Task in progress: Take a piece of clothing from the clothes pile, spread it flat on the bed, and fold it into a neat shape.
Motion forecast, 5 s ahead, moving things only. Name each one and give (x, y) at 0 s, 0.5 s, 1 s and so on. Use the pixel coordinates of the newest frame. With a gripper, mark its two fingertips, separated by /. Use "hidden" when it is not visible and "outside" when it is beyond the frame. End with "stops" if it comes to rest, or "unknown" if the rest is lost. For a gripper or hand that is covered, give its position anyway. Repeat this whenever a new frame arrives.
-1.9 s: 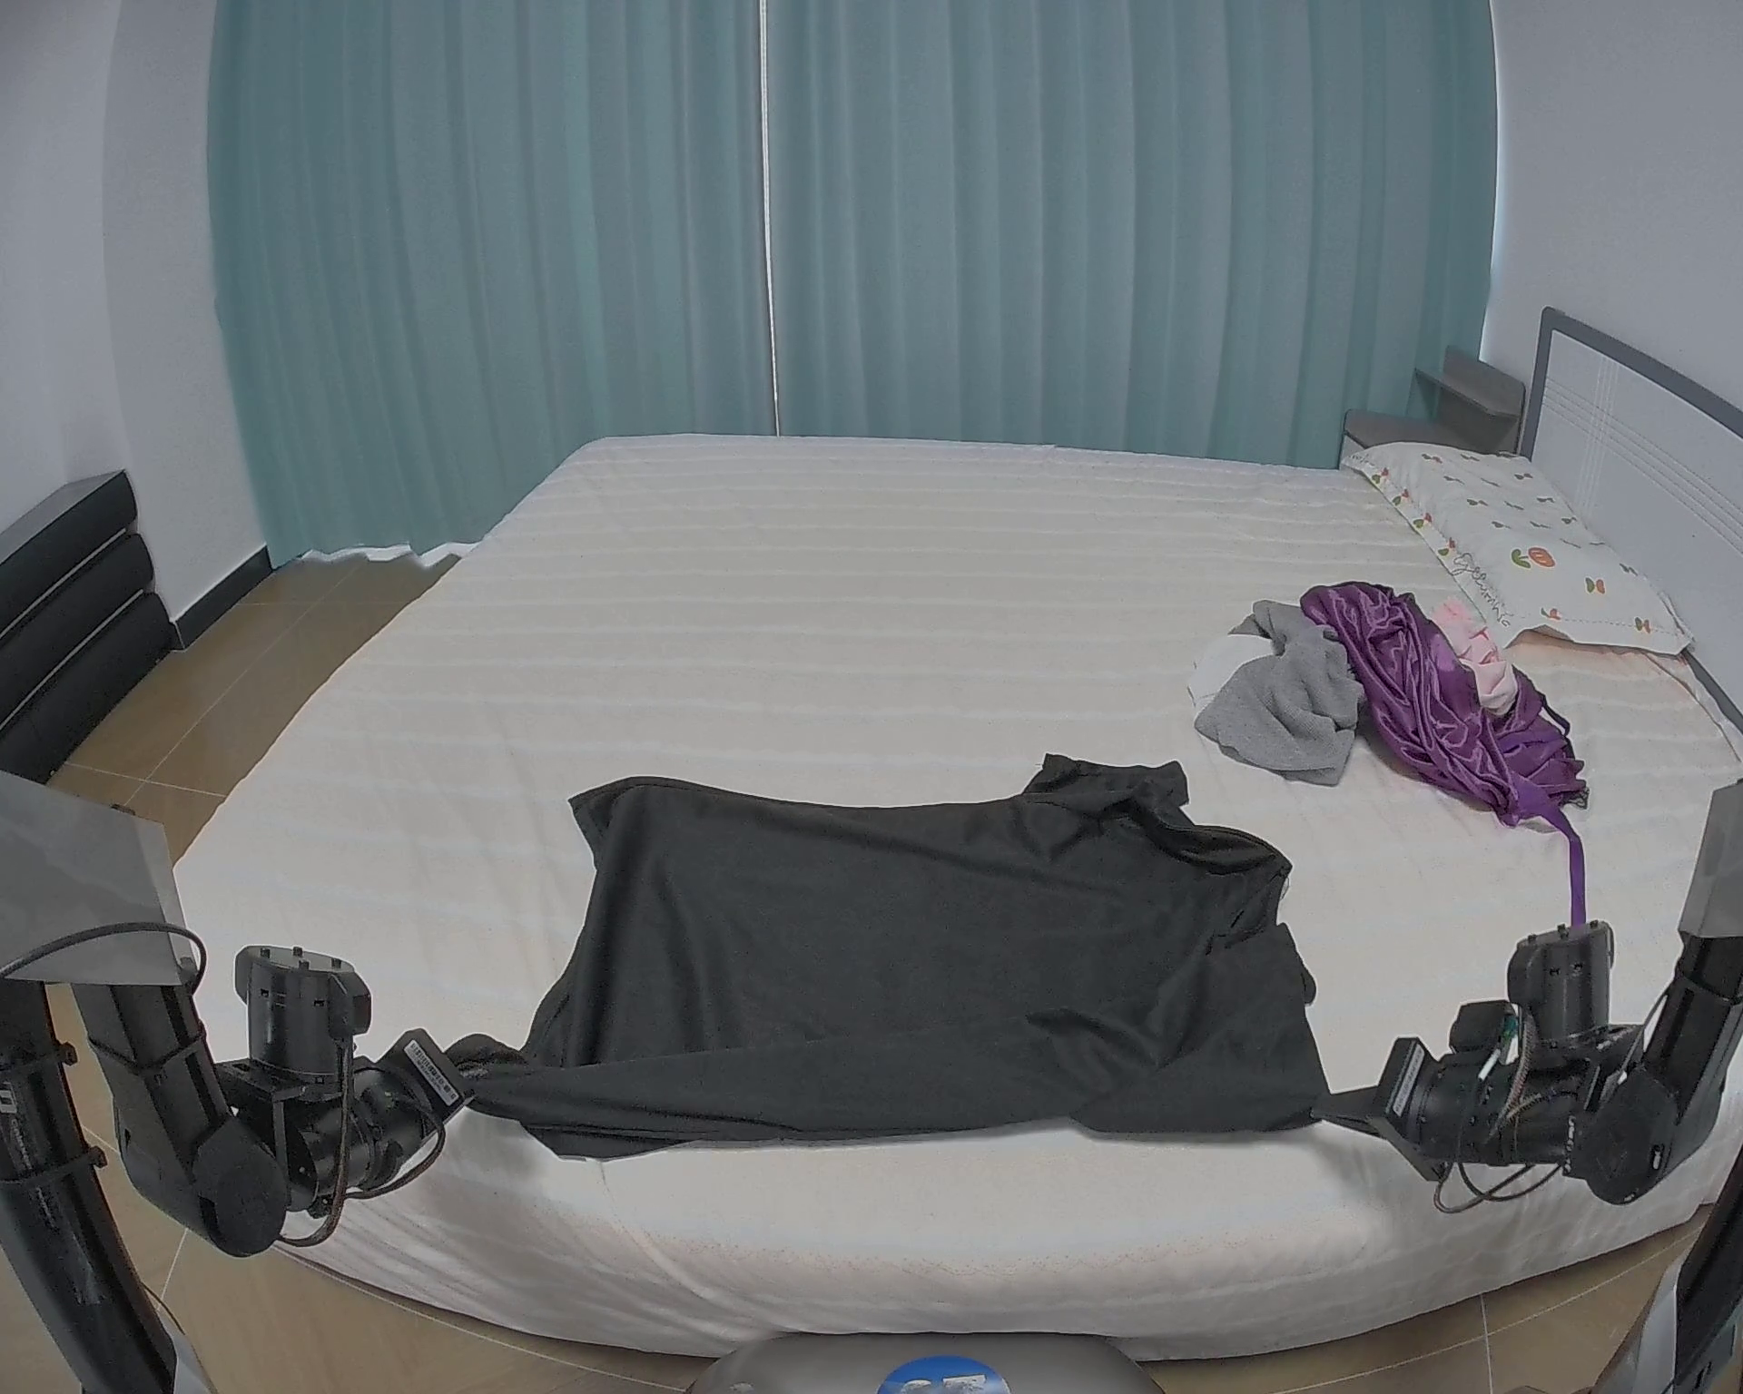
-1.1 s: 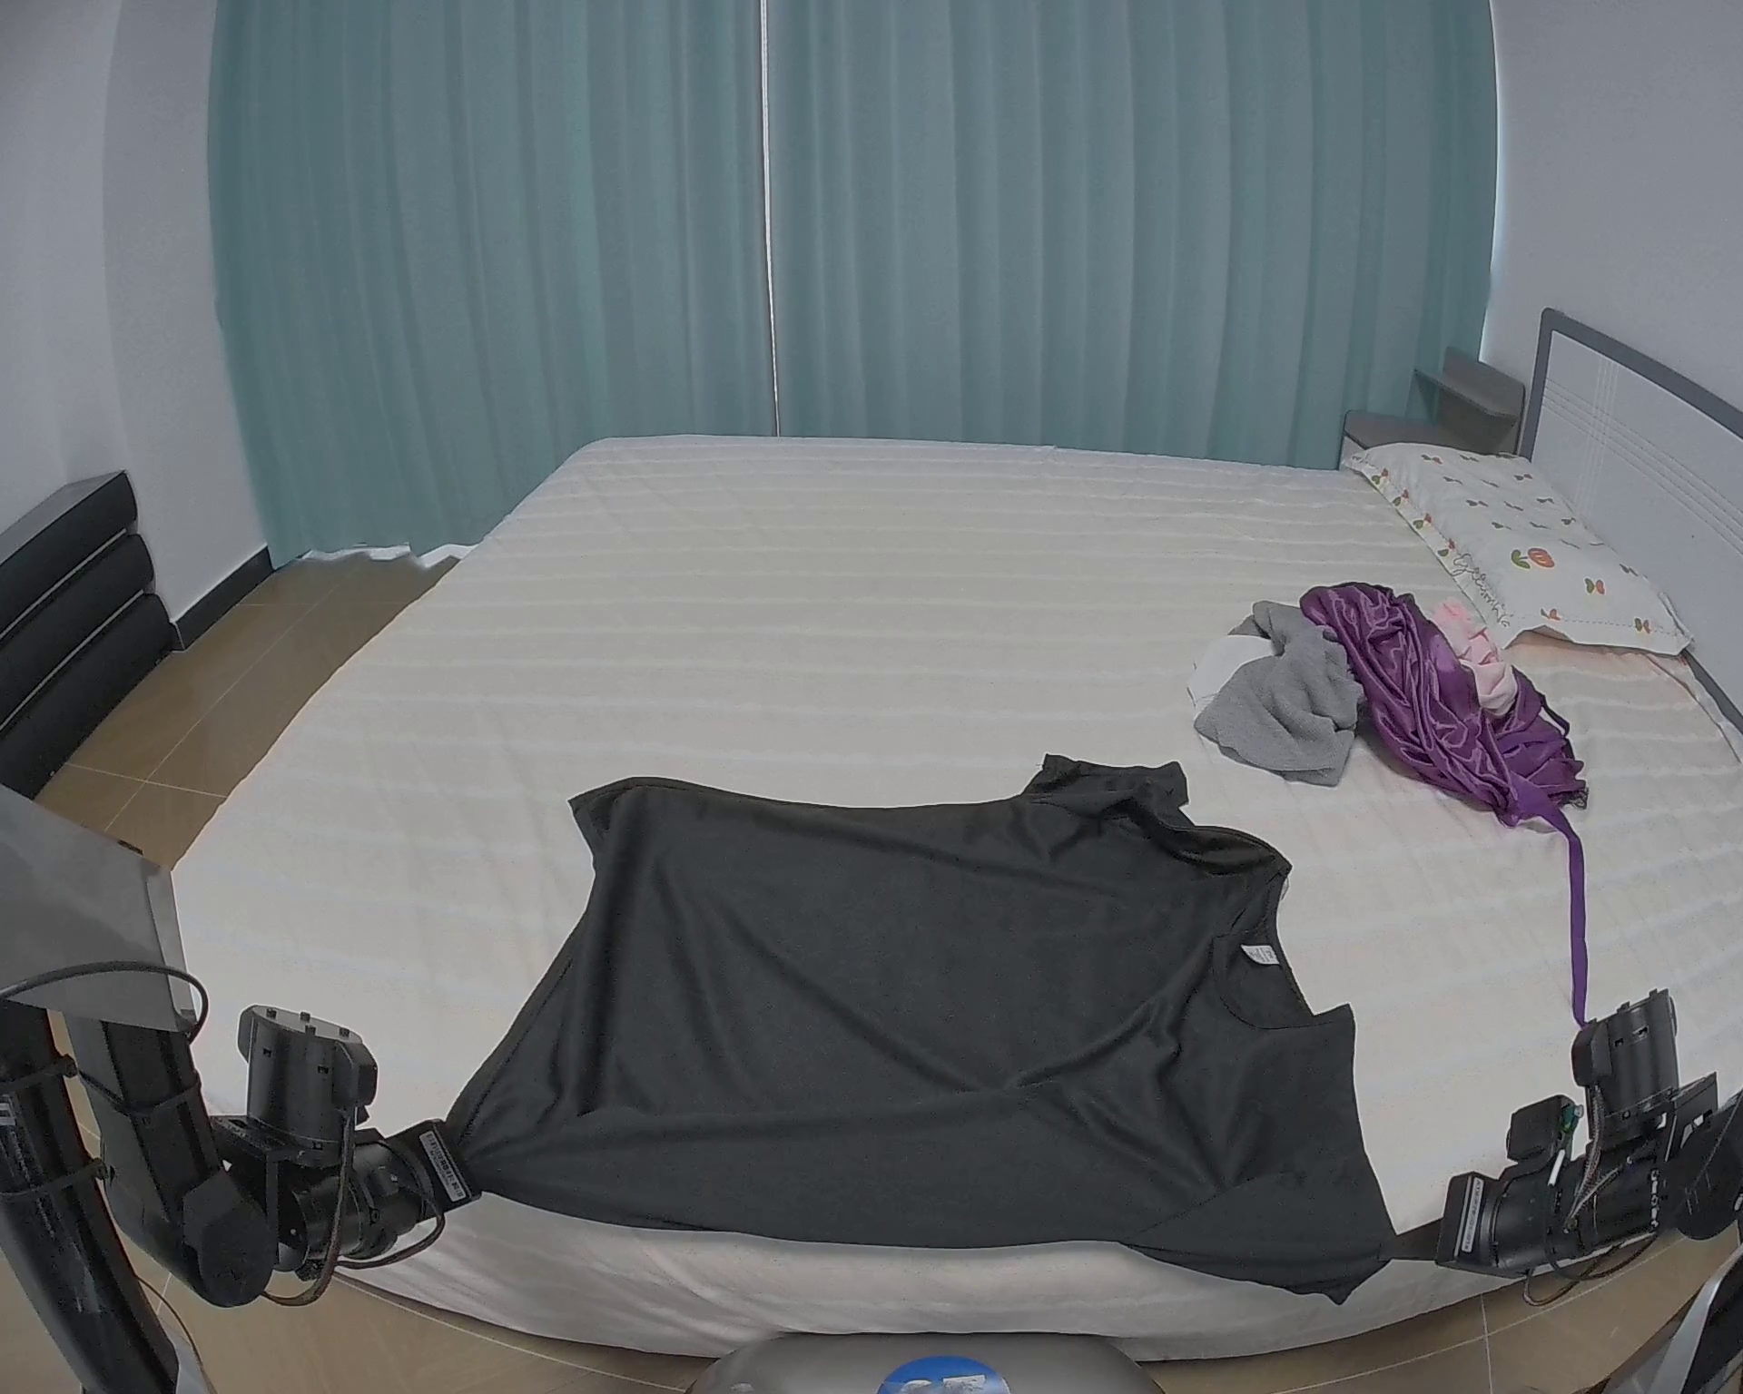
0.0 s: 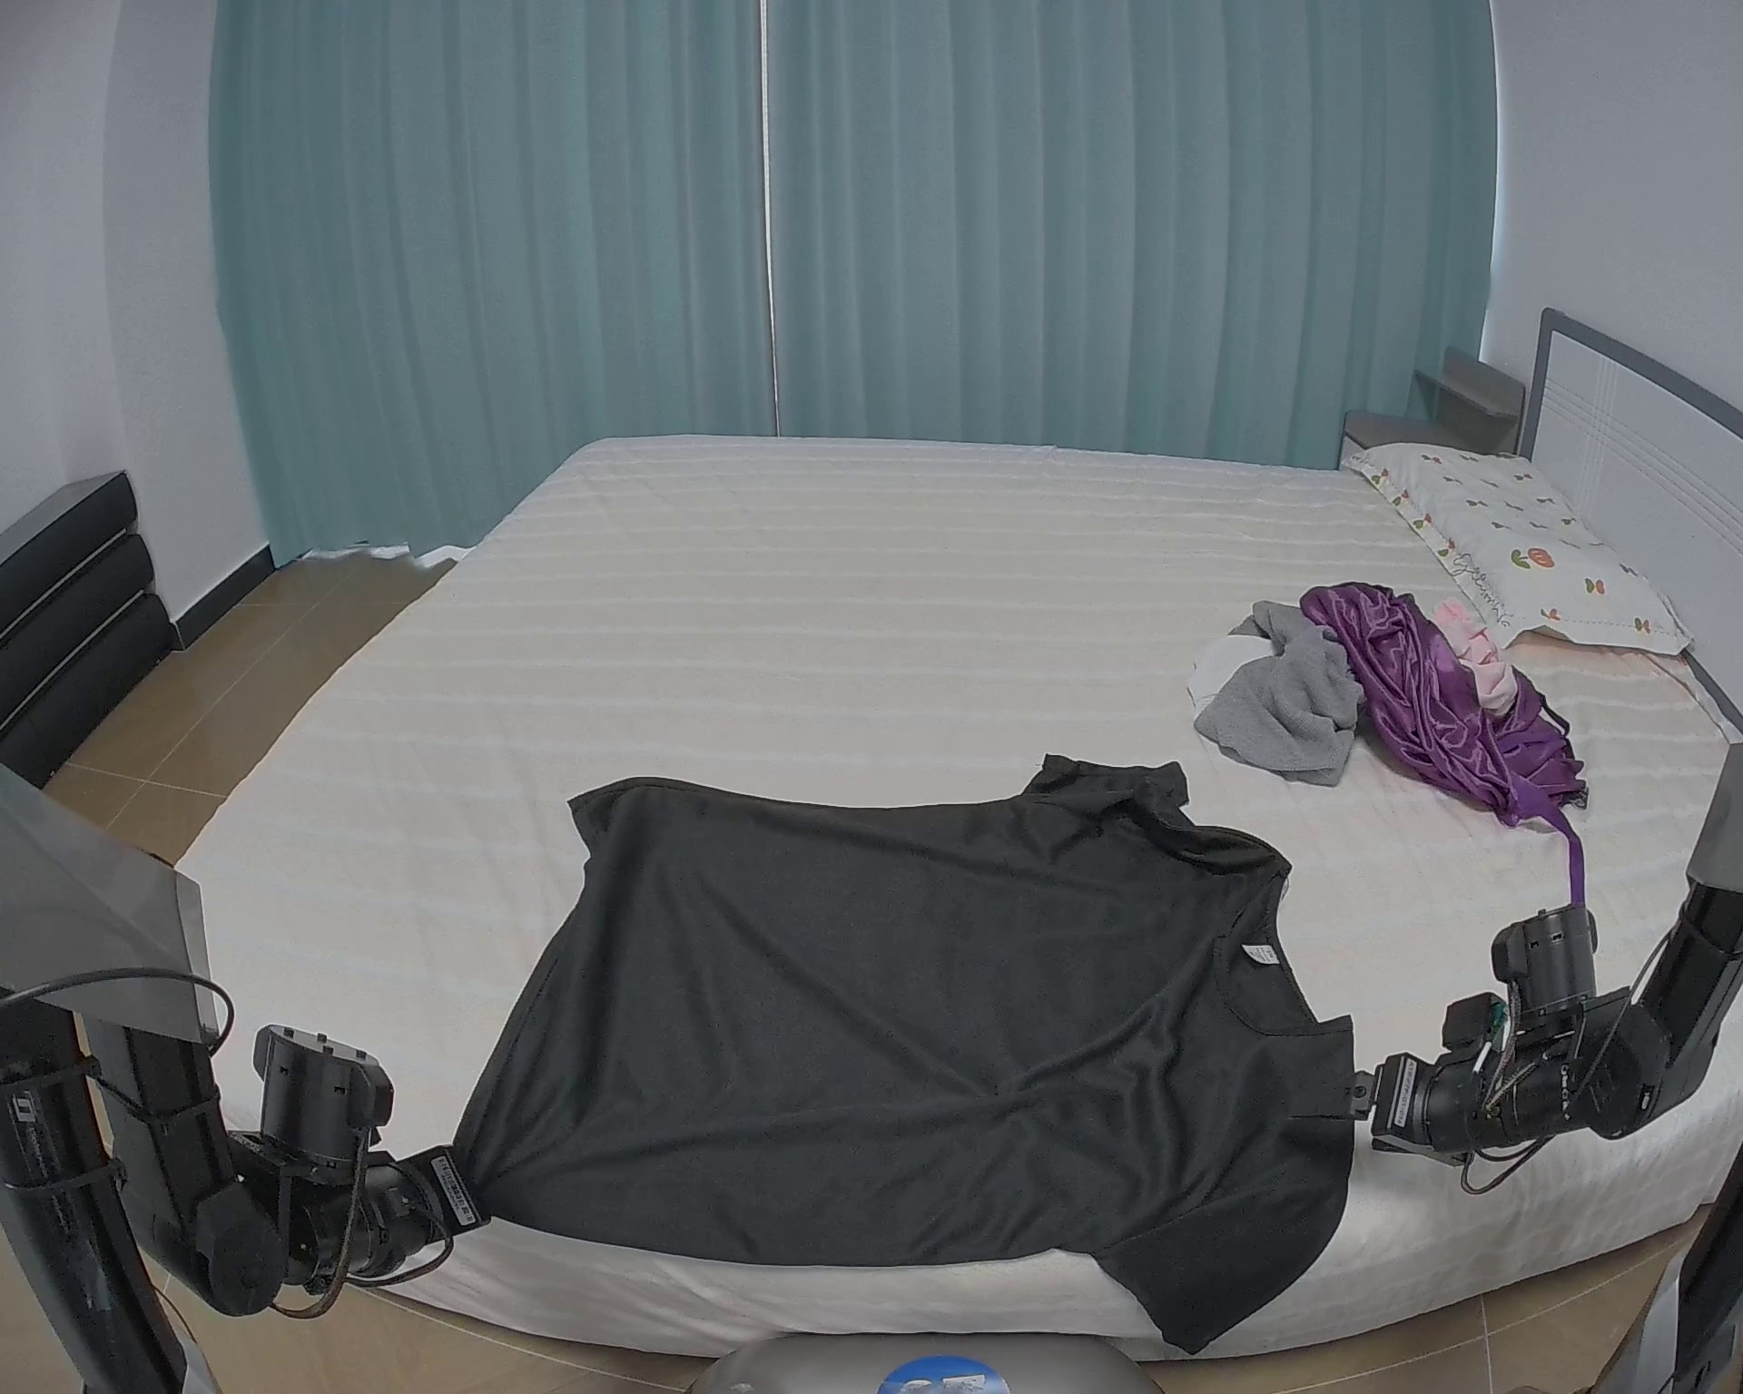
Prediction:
black T-shirt: (931, 1035) (934, 1035) (937, 1037) (937, 1037) (943, 1036) (956, 1037) (974, 1066) (975, 1082) stops
robot's left gripper: (460, 1191)/(466, 1188) (464, 1206)/(470, 1204) (477, 1215)/(483, 1212) (428, 1210)/(532, 1170) (429, 1146)/(522, 1086) (432, 1140)/(522, 1076) (448, 1131)/(532, 1058) (457, 1140)/(543, 1070) stops
robot's right gripper: (1296, 1110)/(1377, 1142) (1351, 1152)/(1356, 1154) (1376, 1161)/(1384, 1164) (1300, 1082)/(1372, 1135) (1282, 1067)/(1344, 1136) (1282, 1070)/(1343, 1139) (1271, 1015)/(1325, 1092) (1184, 913)/(1248, 990) (1139, 834)/(1208, 906) (1236, 769)/(1301, 831) (1219, 787)/(1287, 834)

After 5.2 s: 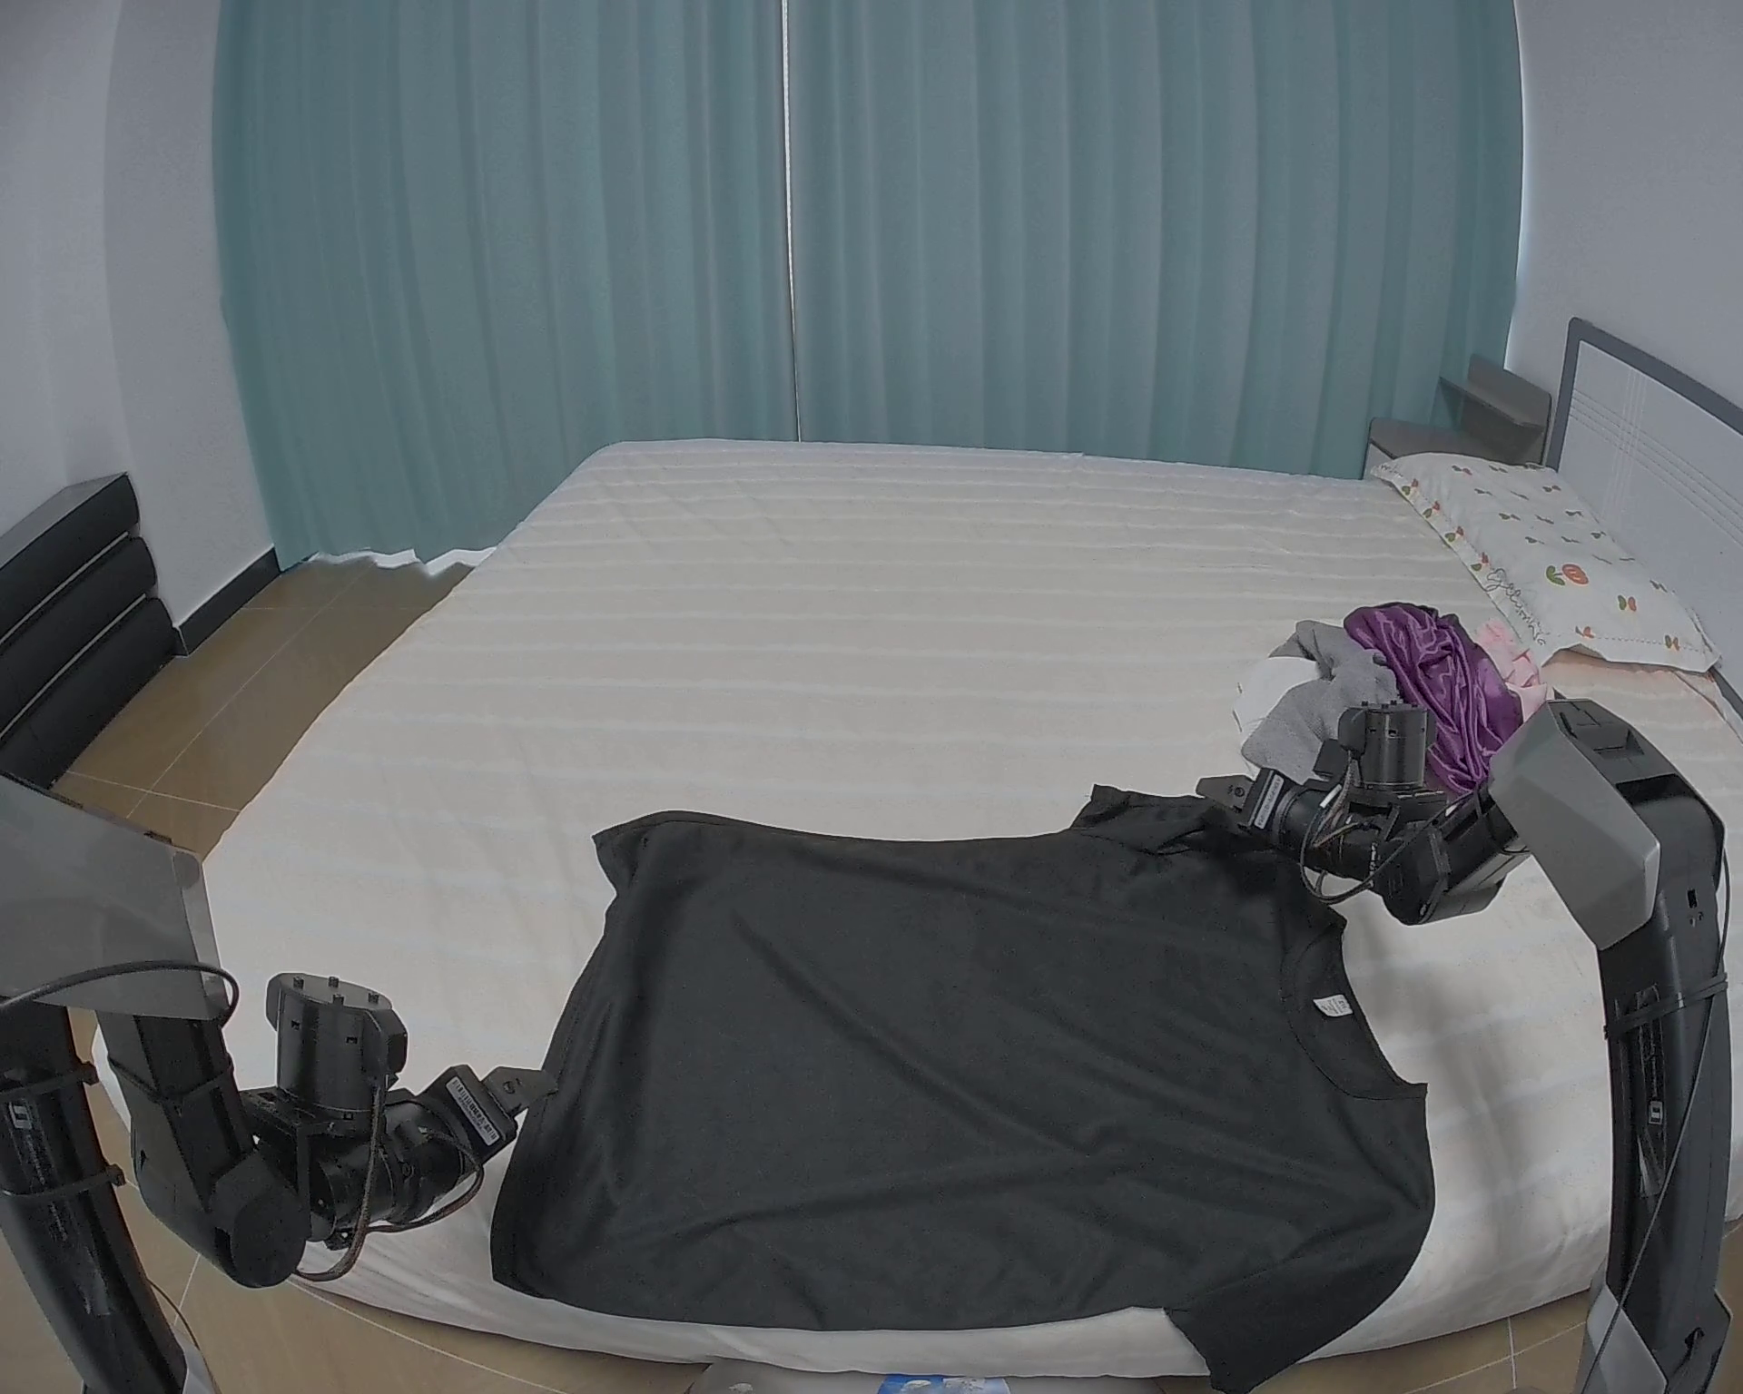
black T-shirt: (975, 1084) (975, 1084) (975, 1084) (976, 1080) (980, 1075) (986, 1075) (986, 1075) (986, 1071) (977, 1031) stops
robot's left gripper: (461, 1151)/(547, 1081) (469, 1126)/(555, 1055) (475, 1099)/(559, 1026) (480, 1082)/(563, 1009) (521, 918)/(601, 840) (560, 833)/(637, 759) (610, 855)/(687, 788) (655, 808)/(660, 803) (615, 746)/(619, 742) (600, 728)/(604, 724) (607, 772)/(612, 768)
robot's right gripper: (1203, 790)/(1265, 827) (1247, 802)/(1251, 804) (1194, 786)/(1267, 823) (1229, 808)/(1233, 809) (1268, 778)/(1272, 780) (1287, 774)/(1291, 776) (1284, 786)/(1288, 788) (1284, 783)/(1288, 786) (1291, 716)/(1294, 719) (1270, 696)/(1274, 699) (1247, 748)/(1259, 755)

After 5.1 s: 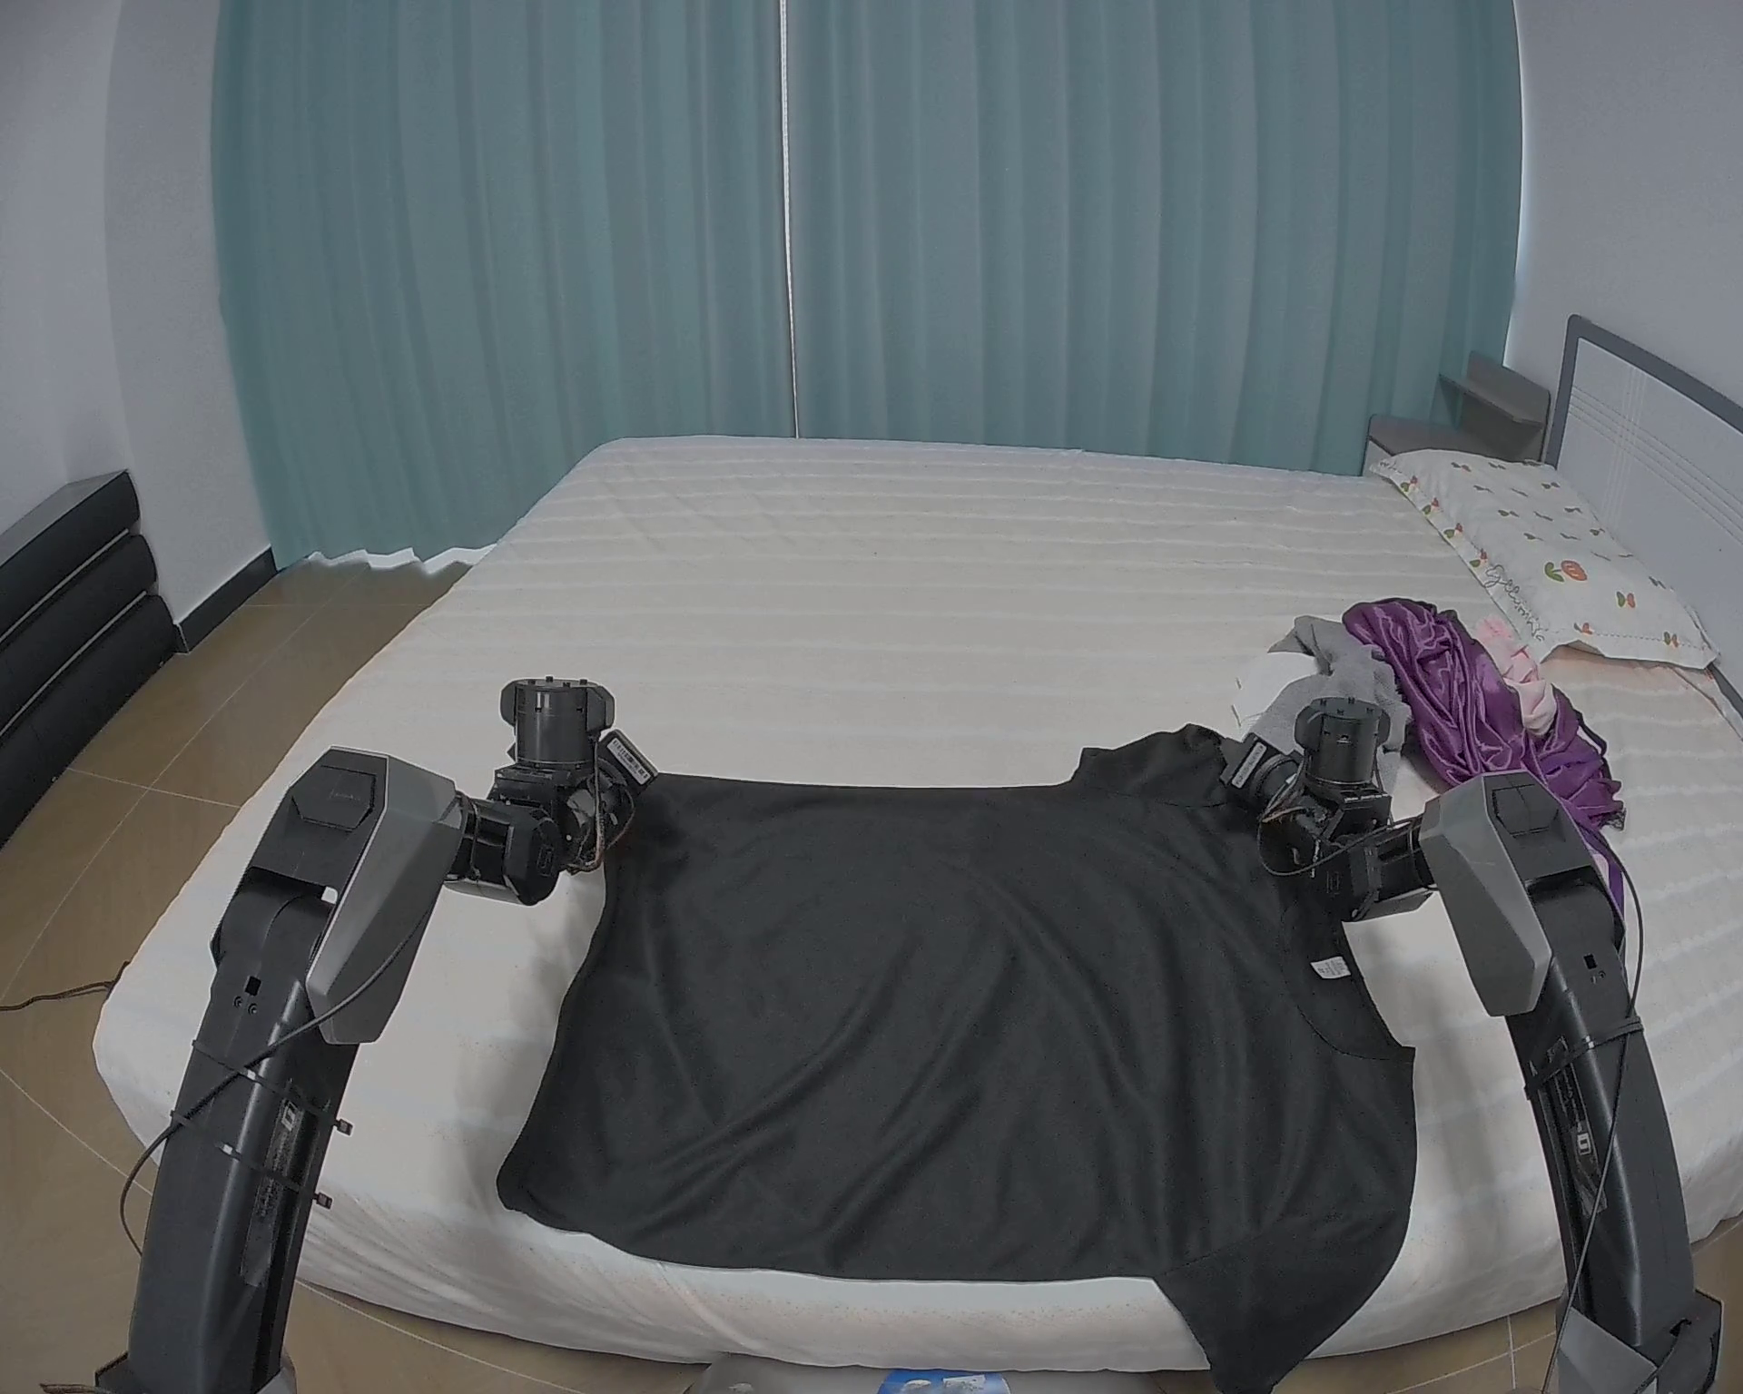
black T-shirt: (972, 1026) (972, 1029) (972, 1028) (970, 1013) (962, 979) (940, 981) (920, 990) (904, 996) stops
robot's left gripper: (606, 781)/(617, 770) (554, 812)/(626, 739) (500, 910)/(580, 829) (464, 1072)/(545, 985) (494, 1115)/(565, 1014) (484, 1137)/(561, 1043) (440, 1184)/(523, 1099) (430, 1157)/(503, 1069) (435, 1135)/(460, 1103) (423, 1158)/(427, 1154) (415, 1169)/(420, 1165)
robot's right gripper: (1233, 748)/(1267, 770) (1240, 763)/(1309, 815) (1280, 840)/(1347, 901) (1321, 947)/(1376, 1024) (1320, 972)/(1373, 1049) (1316, 978)/(1370, 1054) (1312, 987)/(1366, 1063) (1312, 988)/(1365, 1064) (1307, 994)/(1362, 1069) (1307, 996)/(1362, 1071) (1302, 1034)/(1366, 1095)

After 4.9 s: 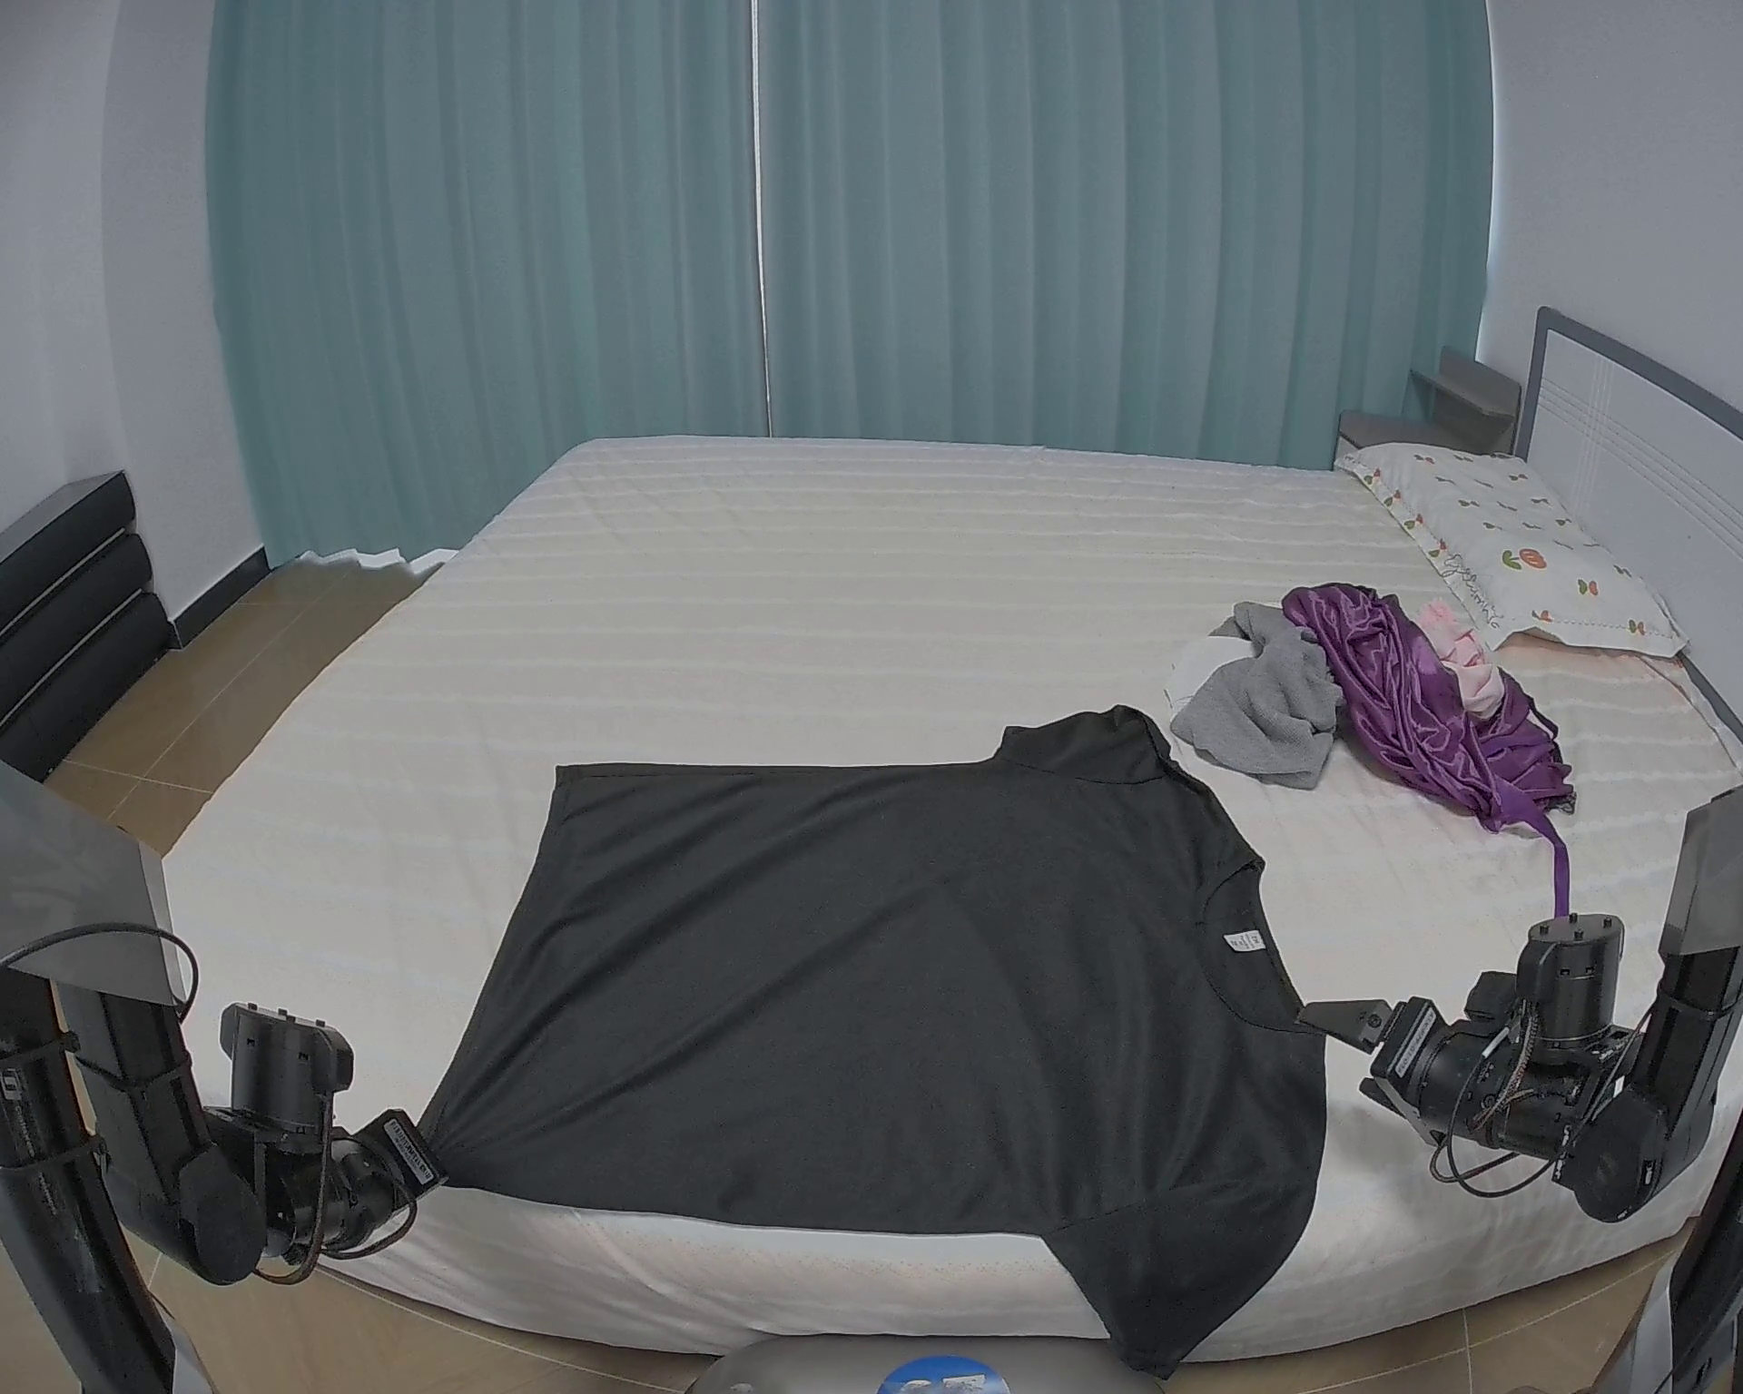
robot's right gripper: (1306, 1016)/(1365, 1085) (1281, 1066)/(1349, 1120) (1299, 1079)/(1303, 1082) (1311, 996)/(1314, 999) (1268, 961)/(1323, 1007) (1267, 1080)/(1328, 1117) (1237, 1144)/(1300, 1179) (1262, 1151)/(1275, 1160) (1290, 1154)/(1294, 1156) (1333, 1194)/(1337, 1195) (1358, 1204)/(1362, 1206)

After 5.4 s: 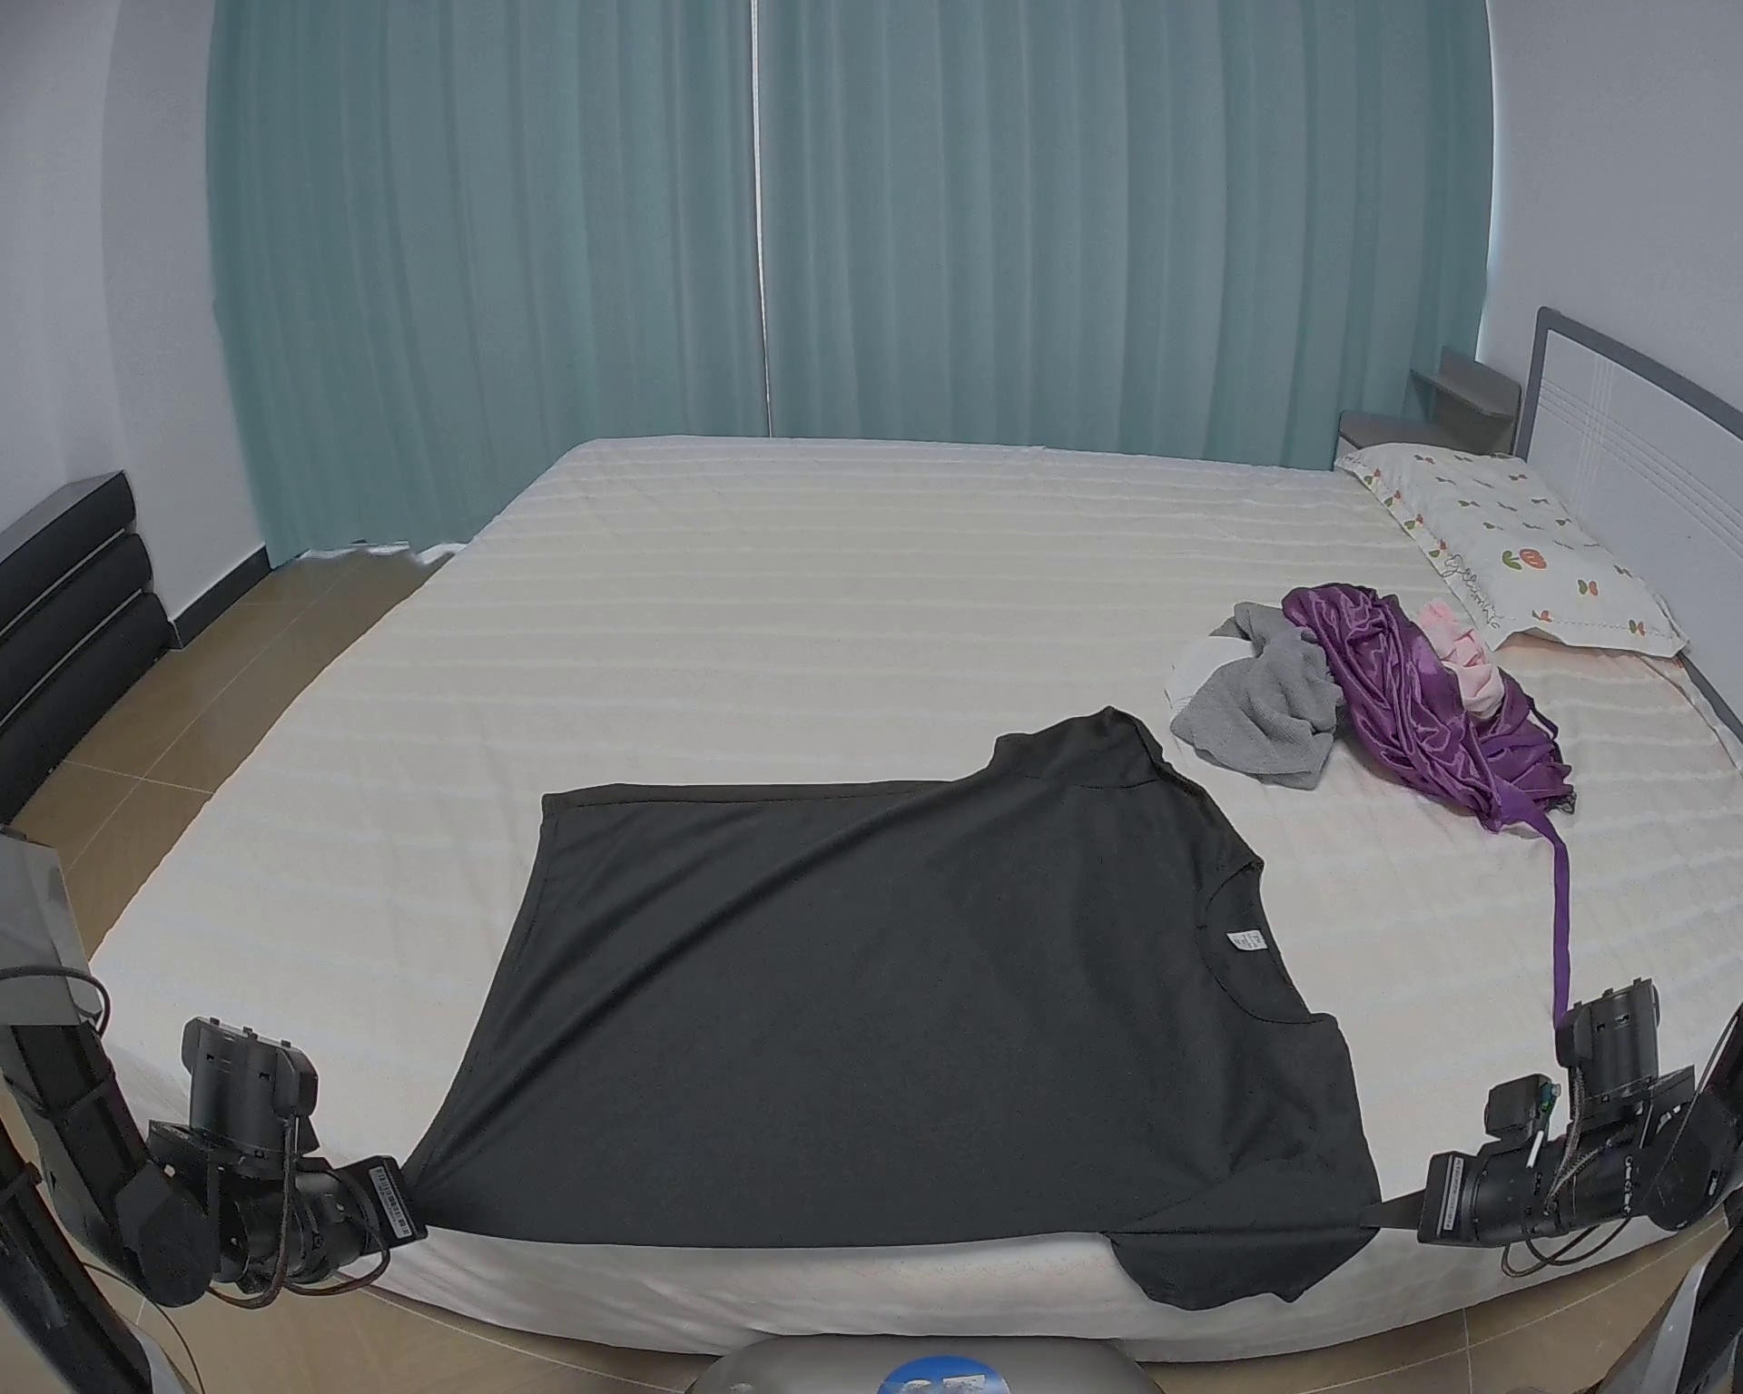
black T-shirt: (912, 1021) (915, 1033) (918, 1046) (918, 1063) (918, 1081) (918, 1087) (920, 1049) (918, 1022) (912, 1010) stops
robot's left gripper: (397, 1206)/(403, 1204) (389, 1221)/(395, 1220) (384, 1232)/(390, 1231) (373, 1242)/(380, 1241) (365, 1255)/(372, 1255) (356, 1283)/(363, 1284) (357, 1186)/(364, 1186) (372, 1075)/(379, 1073) (364, 1031)/(370, 1029) (372, 1055)/(378, 1053) (390, 1024)/(397, 1022)
robot's right gripper: (1367, 1216)/(1371, 1217) (1378, 1233)/(1382, 1234) (1392, 1235)/(1397, 1236) (1405, 1240)/(1410, 1241) (1409, 1243)/(1414, 1243) (1424, 1254)/(1428, 1254) (1430, 1205)/(1435, 1205) (1428, 1119)/(1433, 1120) (1423, 1110)/(1427, 1110) (1420, 1106)/(1424, 1106) (1385, 1043)/(1390, 1044)

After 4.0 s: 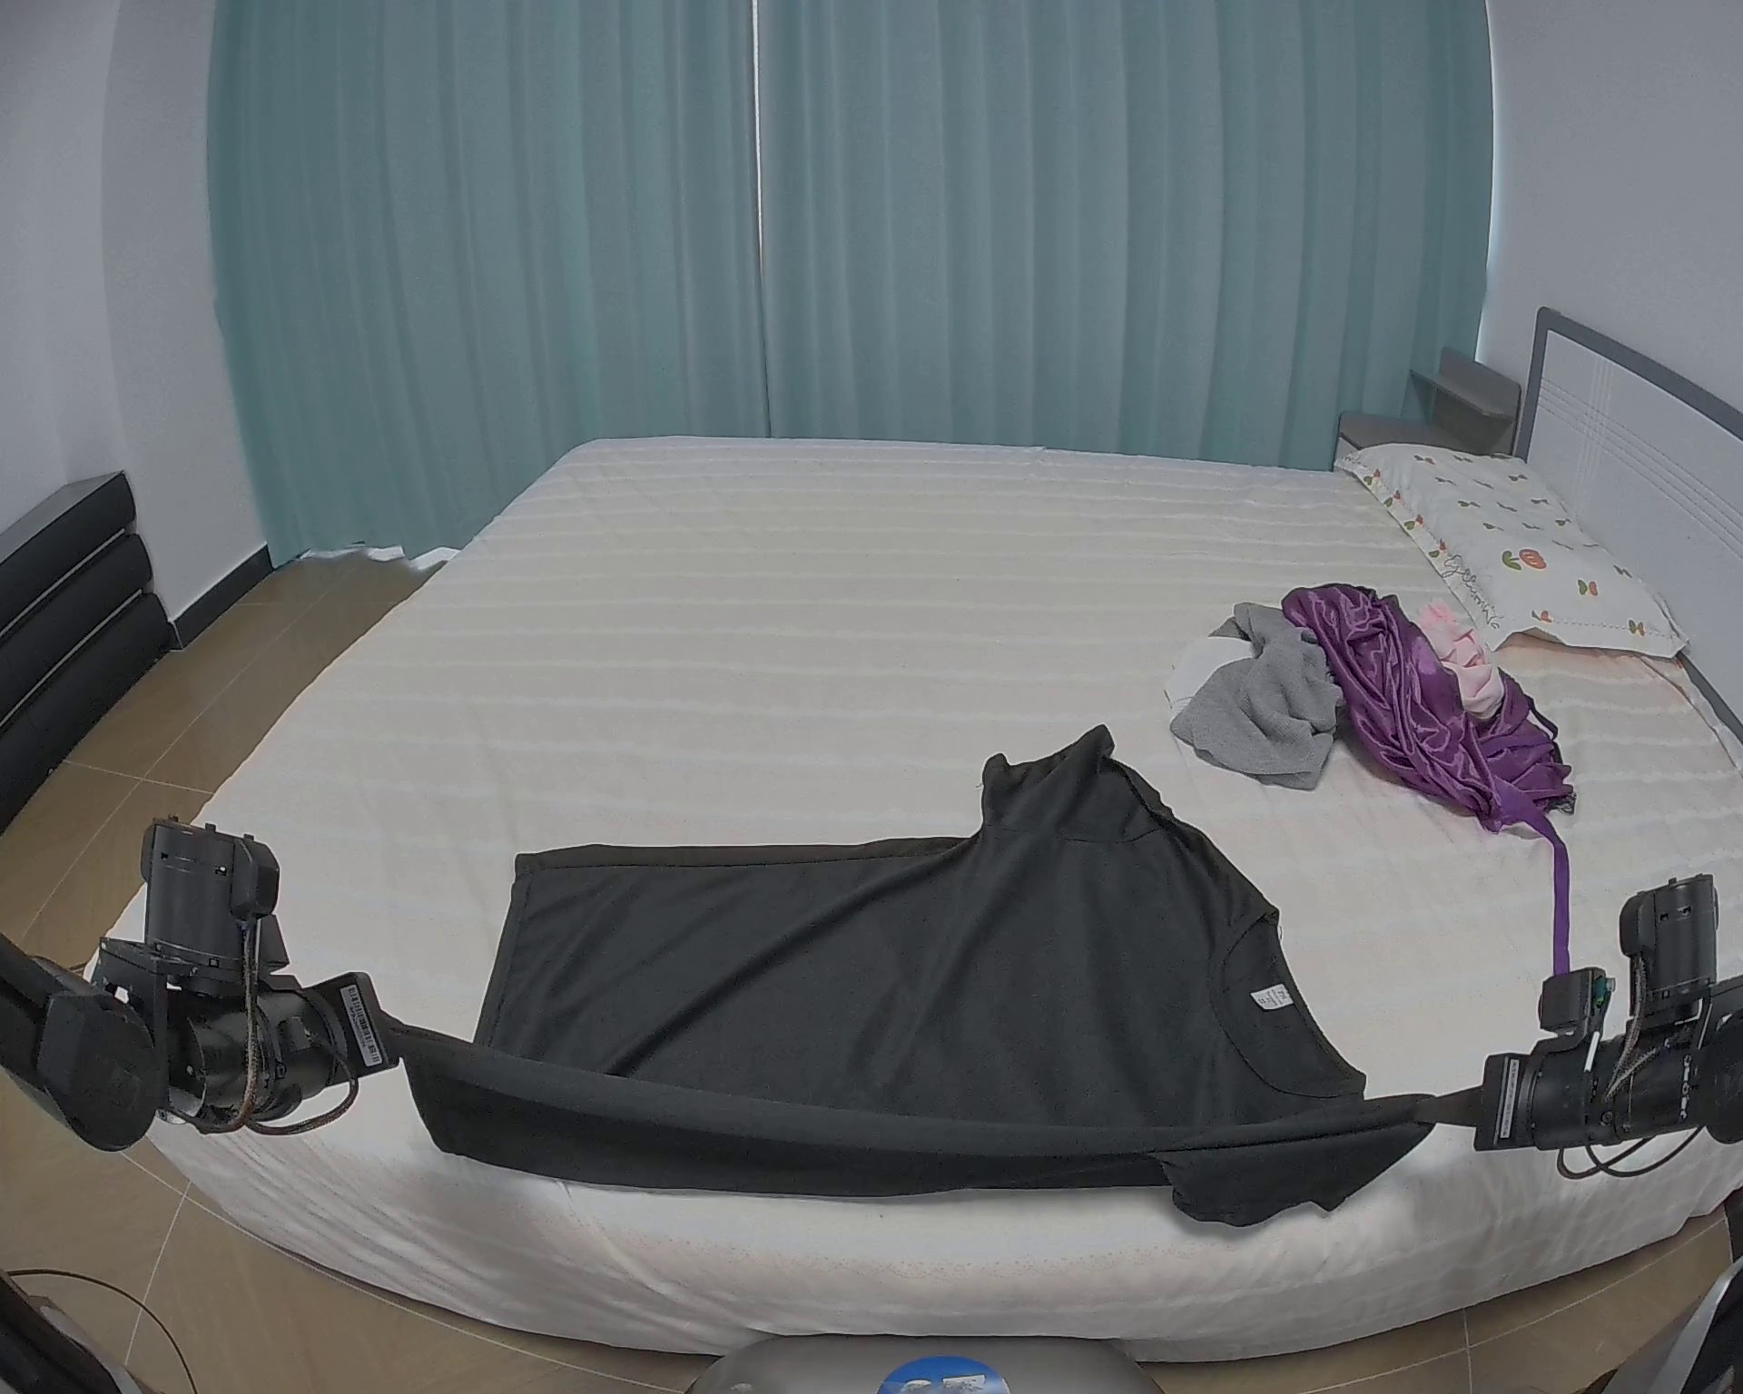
robot's left gripper: (364, 1031)/(370, 1029) (372, 1055)/(378, 1053) (390, 1024)/(397, 1022) (386, 1024)/(392, 1022) (395, 995)/(401, 993) (431, 998)/(437, 996) (462, 1008)/(468, 1007) (431, 1034)/(523, 1003) (392, 998)/(499, 947) (402, 1059)/(491, 974) (414, 1086)/(500, 998)
robot's right gripper: (1423, 1110)/(1427, 1110) (1420, 1106)/(1424, 1106) (1385, 1043)/(1390, 1044) (1396, 1011)/(1400, 1012) (1378, 1022)/(1383, 1023) (1345, 1018)/(1349, 1020) (1307, 1011)/(1312, 1013) (1263, 999)/(1333, 1029) (1288, 968)/(1361, 1020) (1316, 962)/(1369, 1039) (1314, 981)/(1367, 1060)

